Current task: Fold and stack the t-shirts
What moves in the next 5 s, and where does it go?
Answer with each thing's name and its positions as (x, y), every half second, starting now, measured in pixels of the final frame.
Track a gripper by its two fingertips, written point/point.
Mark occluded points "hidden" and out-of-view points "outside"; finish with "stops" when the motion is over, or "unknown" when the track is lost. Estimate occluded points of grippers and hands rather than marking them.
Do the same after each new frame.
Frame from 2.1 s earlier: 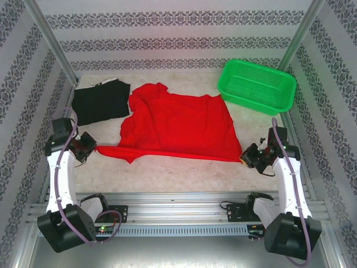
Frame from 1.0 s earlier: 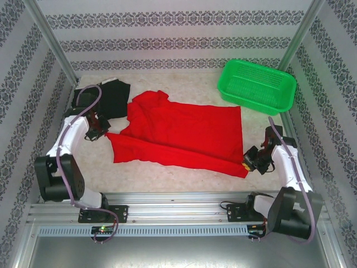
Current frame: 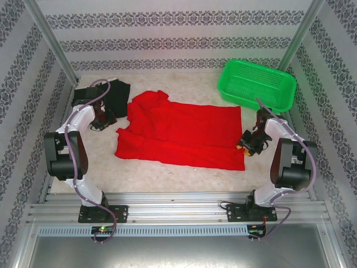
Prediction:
robot's left gripper: (107, 126)/(113, 123) (108, 139)/(118, 131) (117, 152)/(124, 146) (116, 158)/(122, 153) (108, 155)/(109, 154) (119, 143)/(128, 139) (127, 151)/(134, 145) (132, 147)/(133, 146) (139, 124)/(139, 124) (146, 117)/(149, 115) (139, 110)/(148, 105)
robot's right gripper: (239, 148)/(244, 153) (243, 141)/(252, 150) (237, 156)/(244, 165) (237, 159)/(244, 167) (237, 159)/(243, 166) (235, 149)/(245, 158) (228, 134)/(242, 146) (228, 131)/(241, 143) (226, 127)/(240, 139) (228, 121)/(244, 132) (230, 111)/(245, 120)

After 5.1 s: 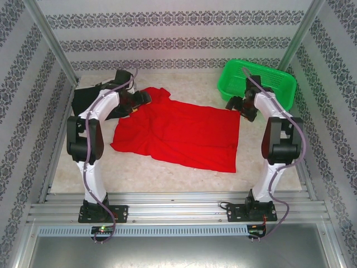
red t-shirt: (176, 132) (176, 132) (168, 138) (162, 142) (162, 142) (163, 142) (166, 143) (170, 144) stops
robot's left gripper: (138, 109)/(149, 103) (127, 145)/(138, 138) (112, 156)/(122, 147) (107, 169)/(119, 156) (105, 114)/(120, 102) (120, 97)/(136, 93) (127, 96)/(143, 95) (131, 99)/(146, 98) (137, 94)/(151, 92) (145, 96)/(155, 95) (153, 101)/(153, 101)
robot's right gripper: (230, 109)/(244, 118) (231, 106)/(242, 111) (227, 112)/(239, 115) (217, 110)/(229, 114) (215, 111)/(225, 114) (220, 113)/(221, 113) (229, 115)/(230, 115) (241, 120)/(241, 120) (244, 125)/(245, 125) stops

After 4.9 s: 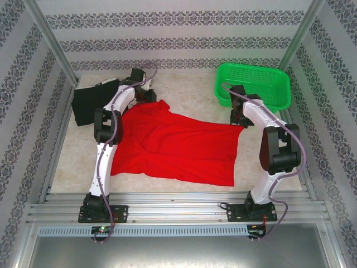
red t-shirt: (172, 146) (172, 145) (171, 143) (171, 145) (171, 145) (171, 145) (171, 145) (171, 145) (172, 144) (173, 141) (175, 138)
robot's left gripper: (152, 100)/(154, 100) (151, 93)/(151, 93) (144, 91)/(145, 91) (140, 117)/(149, 116) (134, 96)/(144, 93) (137, 110)/(146, 107) (139, 108)/(147, 105) (140, 111)/(147, 109) (147, 106)/(147, 105) (144, 98)/(144, 98) (136, 76)/(136, 76)
robot's right gripper: (244, 124)/(244, 124) (243, 122)/(244, 122) (242, 122)/(242, 122) (242, 123)/(243, 123) (242, 123)/(243, 123) (242, 123)/(243, 123) (242, 123)/(243, 123) (242, 123)/(243, 123) (242, 123)/(242, 124) (243, 120)/(243, 120) (250, 111)/(250, 111)

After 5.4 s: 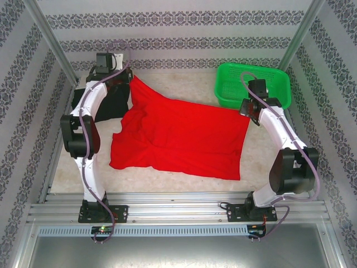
red t-shirt: (177, 135) (177, 133) (176, 138) (175, 146) stops
robot's left gripper: (130, 74)/(130, 74) (130, 71)/(130, 71) (127, 83)/(127, 83) (126, 112)/(126, 112) (124, 124)/(125, 124) (121, 128)/(122, 128) (120, 128)/(120, 128) (120, 138)/(121, 138) (118, 144)/(123, 141) (114, 123)/(125, 118) (140, 124)/(149, 123)
robot's right gripper: (250, 111)/(251, 111) (250, 109)/(251, 109) (250, 118)/(250, 119) (249, 138)/(249, 138) (246, 147)/(246, 147) (244, 152)/(244, 152) (242, 155)/(242, 155) (236, 145)/(246, 150) (224, 134)/(235, 140) (218, 132)/(232, 138) (210, 127)/(228, 132)

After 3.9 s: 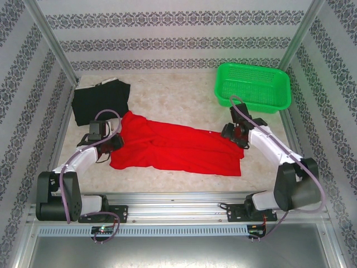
red t-shirt: (175, 147) (175, 147) (175, 147) (175, 147) (175, 147) (175, 147) (175, 147) (178, 143) (184, 135) (187, 129) (187, 127)
robot's left gripper: (120, 142)/(121, 141) (112, 128)/(123, 123) (137, 123)/(146, 122) (142, 126)/(150, 126) (147, 133)/(148, 133) (143, 157)/(148, 158) (124, 135)/(141, 132) (129, 136)/(141, 133) (148, 102)/(158, 98) (154, 90)/(167, 83) (155, 99)/(167, 95)
robot's right gripper: (226, 135)/(237, 140) (219, 133)/(231, 138) (211, 126)/(229, 131) (210, 128)/(228, 132) (210, 129)/(228, 134) (209, 128)/(226, 133) (221, 134)/(238, 141) (213, 151)/(230, 157) (203, 165)/(220, 172) (204, 134)/(222, 142) (207, 134)/(224, 139)

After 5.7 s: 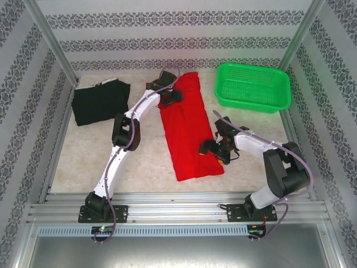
robot's left gripper: (169, 102)/(179, 99) (170, 101)/(185, 96) (156, 160)/(171, 155) (163, 175)/(174, 169) (185, 170)/(188, 169) (183, 170)/(183, 170) (177, 175)/(177, 175) (177, 175)/(177, 175) (178, 174)/(179, 174) (177, 176)/(178, 176) (176, 176)/(176, 176)
robot's right gripper: (201, 154)/(216, 161) (198, 158)/(214, 167) (204, 166)/(219, 172) (203, 169)/(215, 174) (205, 172)/(216, 176) (209, 171)/(221, 174) (209, 174)/(218, 176) (212, 175)/(214, 176) (201, 172)/(208, 174) (201, 175)/(207, 177) (208, 178)/(208, 178)

